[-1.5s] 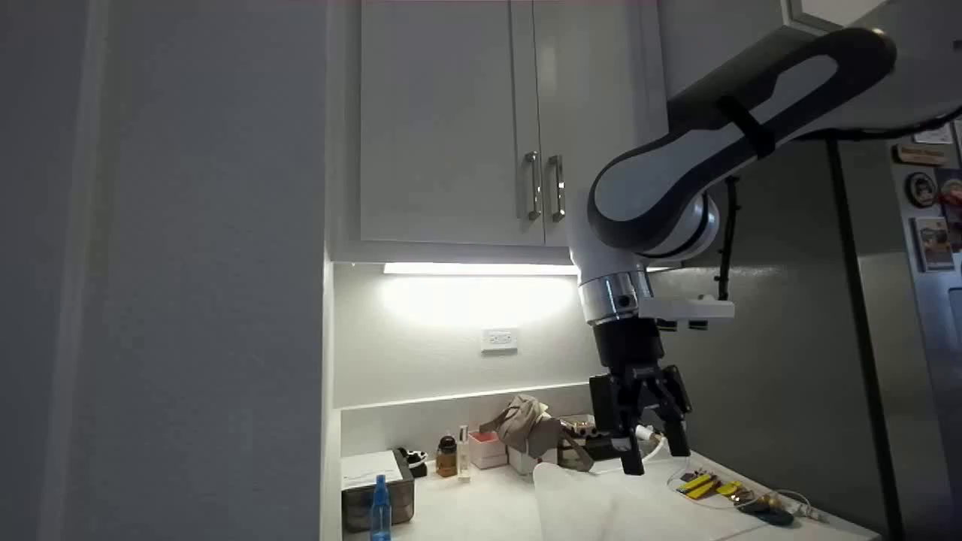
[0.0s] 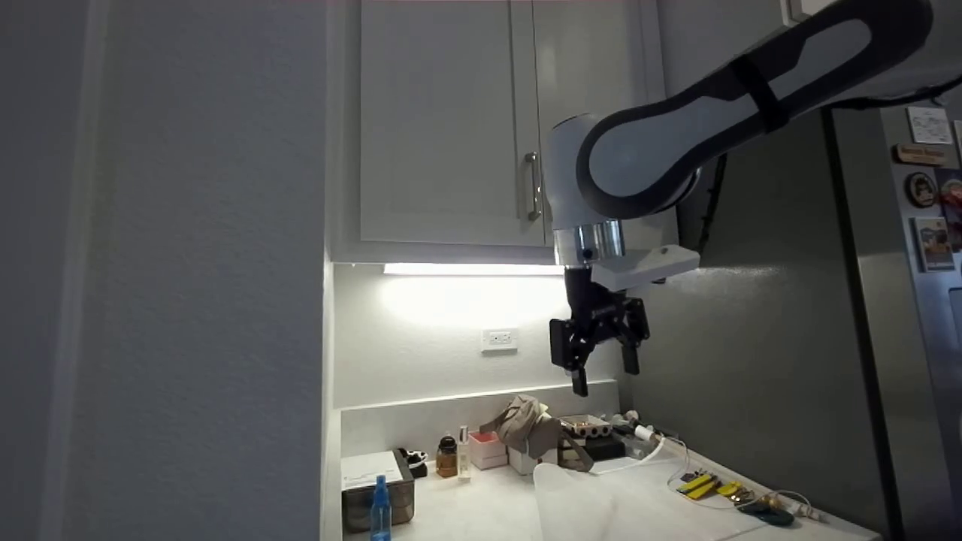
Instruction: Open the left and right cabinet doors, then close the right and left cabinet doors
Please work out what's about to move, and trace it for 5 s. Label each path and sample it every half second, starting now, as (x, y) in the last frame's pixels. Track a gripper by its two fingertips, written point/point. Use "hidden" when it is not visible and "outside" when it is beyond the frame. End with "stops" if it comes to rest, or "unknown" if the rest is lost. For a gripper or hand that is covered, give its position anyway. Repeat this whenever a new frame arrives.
gripper: (627, 375)/(581, 394) (614, 322)/(567, 333) (600, 287)/(555, 293) (579, 266)/(539, 267) (567, 235)/(528, 233) (565, 209)/(526, 209) (569, 192)/(530, 191) (569, 183)/(531, 183) (563, 187)/(525, 189) (556, 191)/(519, 193) (545, 199)/(517, 201)

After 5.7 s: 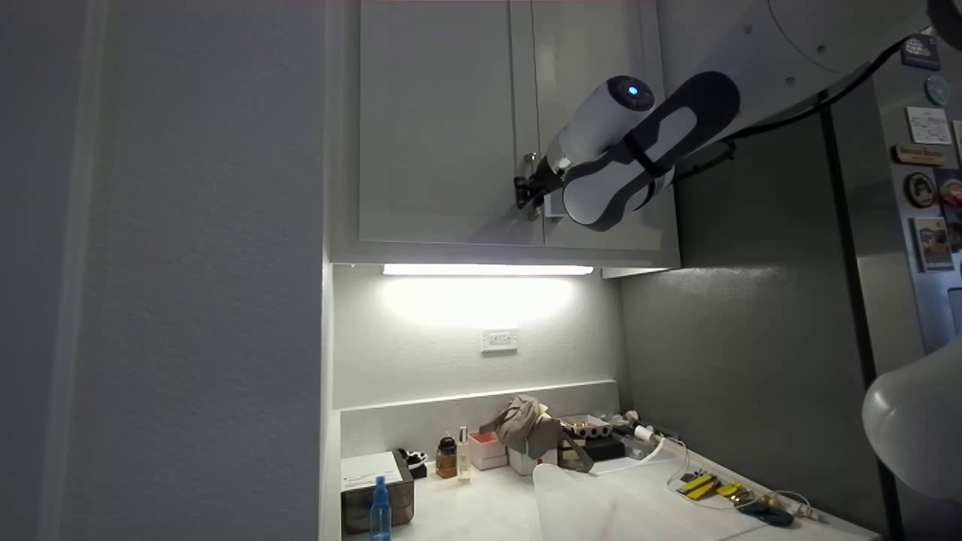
gripper: (535, 202)/(521, 203) (537, 202)/(523, 202) (545, 200)/(531, 200) (551, 200)/(536, 199) (552, 196)/(528, 195) (558, 194)/(523, 193) (543, 204)/(521, 204) stops

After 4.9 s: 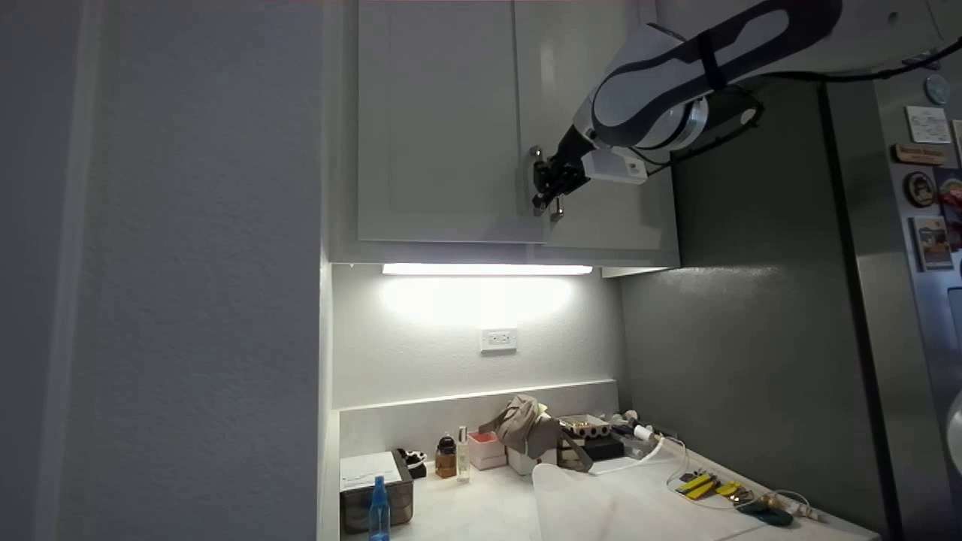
gripper: (542, 204)/(536, 203) (544, 202)/(538, 201) (543, 201)/(538, 200) (542, 198)/(538, 198) (546, 189)/(542, 188) (543, 168)/(539, 166) (543, 166)/(527, 156) (542, 164)/(523, 143) (529, 144)/(518, 105) (513, 152)/(516, 97) (574, 230)/(574, 189)

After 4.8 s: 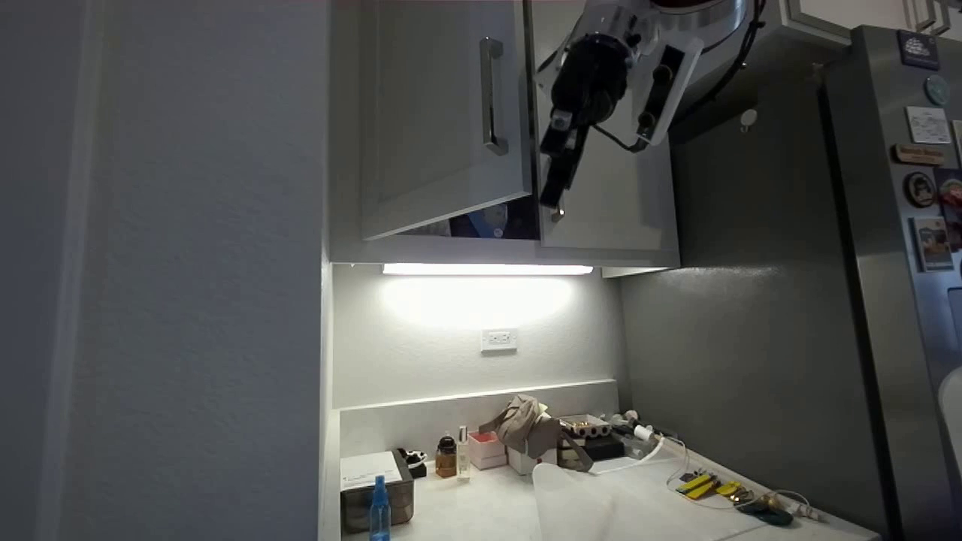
white cabinet door with metal handle: (442, 108) (442, 108) (442, 108) (442, 108) (442, 108) (442, 108) (442, 108) (442, 108) (433, 107) (420, 106) (408, 104)
gripper: (541, 203)/(545, 155) (608, 244)/(601, 215) (577, 234)/(553, 224) (523, 244)/(506, 242) (502, 235)/(501, 235) (525, 199)/(525, 198) (544, 178)/(544, 177) (501, 170)/(501, 170) (478, 146)/(477, 146) (481, 134)/(481, 134) (437, 162)/(437, 162)

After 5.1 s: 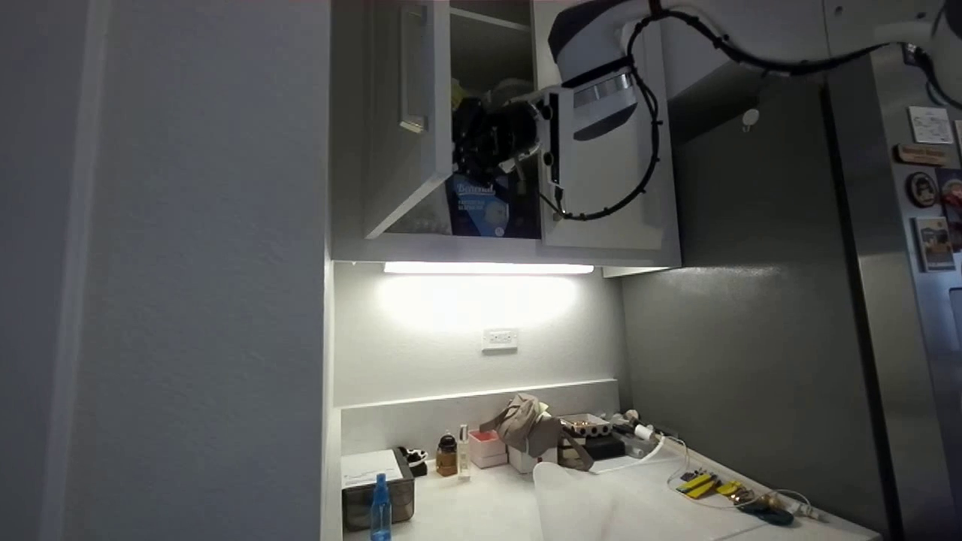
white cabinet door with metal handle: (406, 104) (395, 103) (383, 102) (377, 102) (372, 102) stops
gripper: (431, 167)/(430, 166) (466, 213)/(466, 213) (520, 245)/(514, 241) (542, 243)/(516, 235) (585, 218)/(548, 215) (615, 208)/(575, 207) (613, 206)/(575, 207) (595, 195)/(559, 195) (582, 194)/(547, 192) (563, 203)/(544, 202) (558, 204)/(552, 204)

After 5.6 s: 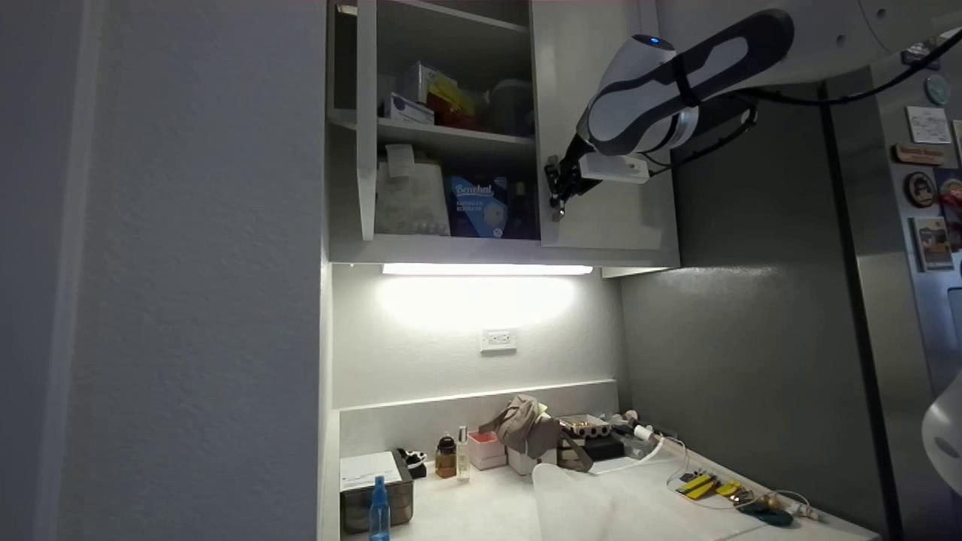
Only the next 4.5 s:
white cabinet door with metal handle: (595, 125) (601, 124) (608, 123) (616, 121) (630, 120) (642, 119) (649, 119) (657, 119) (664, 119) (669, 119)
gripper: (559, 204)/(553, 203) (568, 201)/(563, 200) (583, 197)/(577, 196) (604, 192)/(598, 191) (630, 186)/(623, 185) (659, 187)/(648, 187) (697, 183)/(662, 184) (714, 186)/(670, 190) (722, 188)/(680, 188) (730, 189)/(689, 187)

